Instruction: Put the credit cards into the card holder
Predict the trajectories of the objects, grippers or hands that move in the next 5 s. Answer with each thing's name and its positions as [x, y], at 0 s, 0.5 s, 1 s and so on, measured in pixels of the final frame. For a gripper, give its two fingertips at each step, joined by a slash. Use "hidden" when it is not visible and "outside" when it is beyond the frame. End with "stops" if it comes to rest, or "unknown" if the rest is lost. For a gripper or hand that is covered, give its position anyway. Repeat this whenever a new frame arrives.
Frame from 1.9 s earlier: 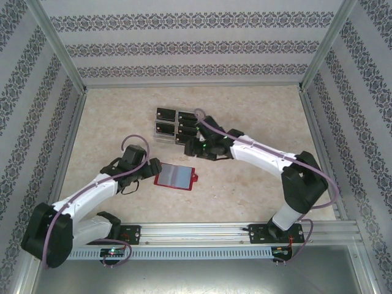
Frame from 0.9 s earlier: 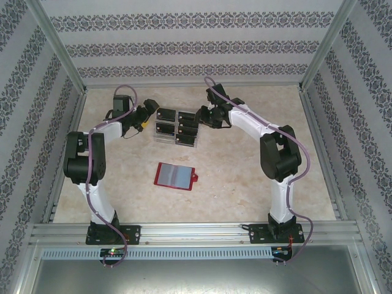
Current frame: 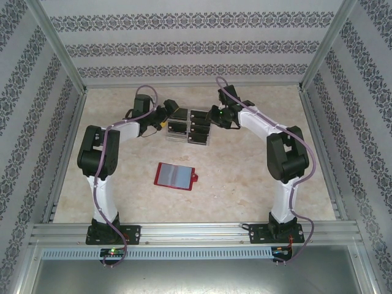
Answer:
clear card stand with black cards: [188, 126] [211, 134] [219, 137] [225, 140] stops
black credit card: [177, 127] [200, 133] [206, 136] [212, 139] [212, 139] [212, 139] [212, 139] [212, 139] hidden hidden hidden
robot's left gripper: [168, 120]/[178, 107] [192, 123]/[203, 113] [203, 127]/[215, 117] [175, 122]/[187, 110] [149, 149]/[166, 139] [146, 158]/[163, 149] [146, 161]/[165, 154] [146, 172]/[167, 170] stops
robot's right gripper: [208, 120]/[212, 122] [231, 131]/[235, 133] [242, 132]/[251, 138] [206, 160]/[217, 161] [191, 177]/[202, 175] [198, 176]/[208, 174] [201, 165]/[211, 164] [210, 139]/[216, 138] [205, 151]/[209, 147] [208, 149]/[210, 147] [209, 146]/[209, 146]

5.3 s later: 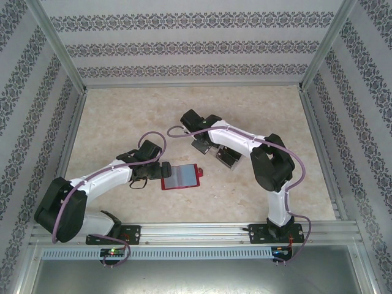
black credit card: [202, 146] [197, 150] [196, 164] [189, 168] [191, 169] [182, 168] [182, 170] [184, 172] [185, 172] [183, 174] [183, 174]
robot's right gripper: [207, 142]/[207, 142] [199, 136]/[200, 136] [195, 165]/[196, 165] [193, 170]/[193, 170] [195, 167]/[195, 167] [184, 165]/[185, 165] [187, 172]/[187, 172] [188, 172]/[189, 172] [189, 170]/[189, 170] [188, 173]/[188, 173] [187, 173]/[187, 173]

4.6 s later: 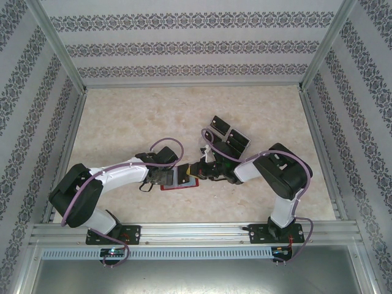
robot's right gripper: [187, 173]/[188, 173] [187, 173]/[187, 173] [187, 174]/[187, 174] [186, 175]/[186, 175] [184, 174]/[184, 174] [185, 175]/[185, 175] [185, 176]/[185, 176] [183, 175]/[183, 175] [181, 174]/[182, 174] [179, 175]/[180, 176] [178, 175]/[180, 176]

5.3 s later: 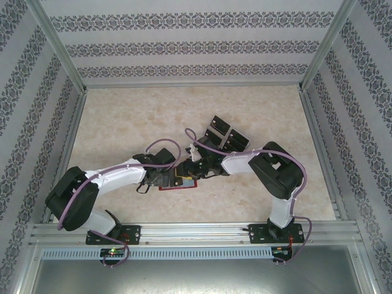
red card holder: [178, 178] [184, 178] stops
black credit card: [176, 176] [182, 177] [185, 177] [185, 177] [185, 177] [186, 177] [186, 177] [184, 177] stops
robot's right gripper: [176, 174]/[181, 176] [180, 175]/[188, 177] [183, 174]/[191, 174] [189, 176]/[196, 176] [183, 179]/[191, 178] [178, 180]/[187, 179] [185, 176]/[194, 175] [183, 180]/[191, 179] [179, 182]/[189, 179] [191, 173]/[192, 173] [191, 176]/[192, 176]

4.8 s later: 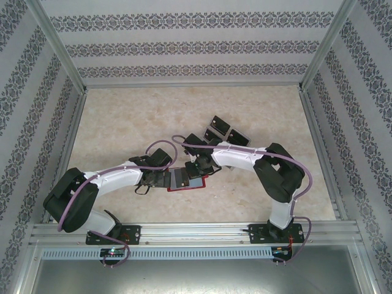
robot's right gripper: [193, 176]/[193, 176] [191, 177]/[191, 177] [188, 178]/[188, 178] [185, 178]/[185, 178] [184, 178]/[184, 178] [191, 177]/[191, 176] [190, 173]/[190, 173] [188, 174]/[189, 174] [189, 173]/[197, 172] [201, 183]/[209, 183] [200, 182]/[207, 183]

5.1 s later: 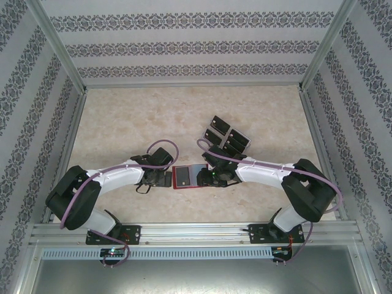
robot's left gripper: [145, 180]/[166, 181] [145, 180]/[166, 181] [144, 180]/[166, 181] [144, 176]/[166, 175] [143, 174]/[165, 173] [157, 171]/[178, 173] stops
robot's right gripper: [200, 182]/[207, 183] [200, 183]/[206, 184] [202, 184]/[203, 184] [184, 175]/[184, 175] [179, 170]/[185, 170] [209, 145]/[219, 144] [219, 153]/[228, 150] [222, 158]/[230, 155] [222, 158]/[226, 156] [221, 155]/[228, 152] [221, 160]/[227, 156]

